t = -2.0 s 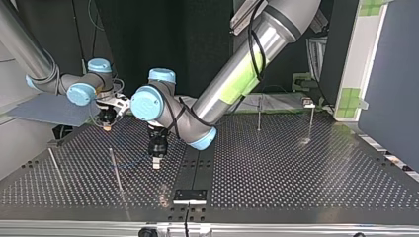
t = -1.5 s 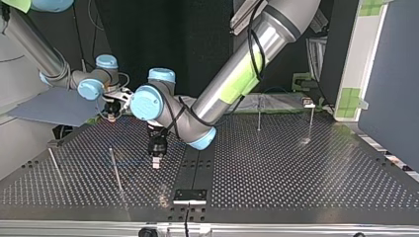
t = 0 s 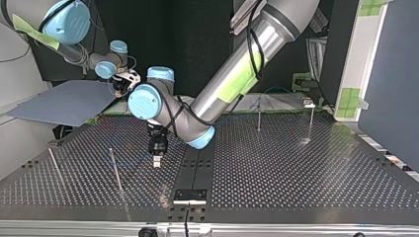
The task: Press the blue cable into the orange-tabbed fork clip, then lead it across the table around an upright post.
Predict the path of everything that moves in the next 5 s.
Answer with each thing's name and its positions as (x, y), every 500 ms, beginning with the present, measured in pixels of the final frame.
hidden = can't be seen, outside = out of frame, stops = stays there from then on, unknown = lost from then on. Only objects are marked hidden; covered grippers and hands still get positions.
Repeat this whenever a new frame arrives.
blue cable: (179, 133) (178, 132) (178, 132) (178, 133) (179, 134) (179, 135) (179, 136) (179, 136) (177, 132) (175, 128) (174, 126)
robot's left gripper: (158, 161) (158, 160) (158, 160) (159, 157) (162, 151) (169, 145) (178, 143) (176, 142) (168, 138) (161, 139) (149, 135)
robot's right gripper: (120, 92) (125, 85) (123, 85) (121, 88) stops

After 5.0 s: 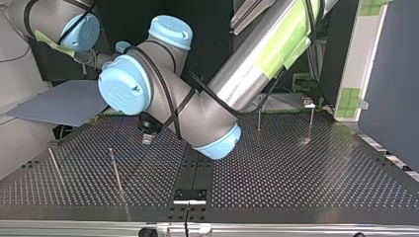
robot's left gripper: (149, 135) (143, 138) (134, 140) (125, 139) (130, 140) (140, 142) (140, 142) (141, 139) (148, 142) (155, 149) (160, 149)

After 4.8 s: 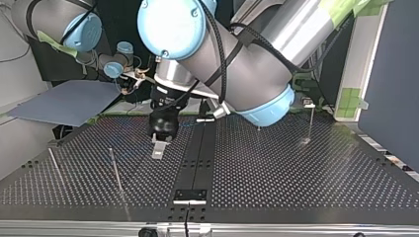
robot's left gripper: (158, 150) (165, 147) (174, 137) (178, 125) (186, 113) (195, 102) (209, 91) (216, 80) (223, 64) (229, 51) (229, 51)

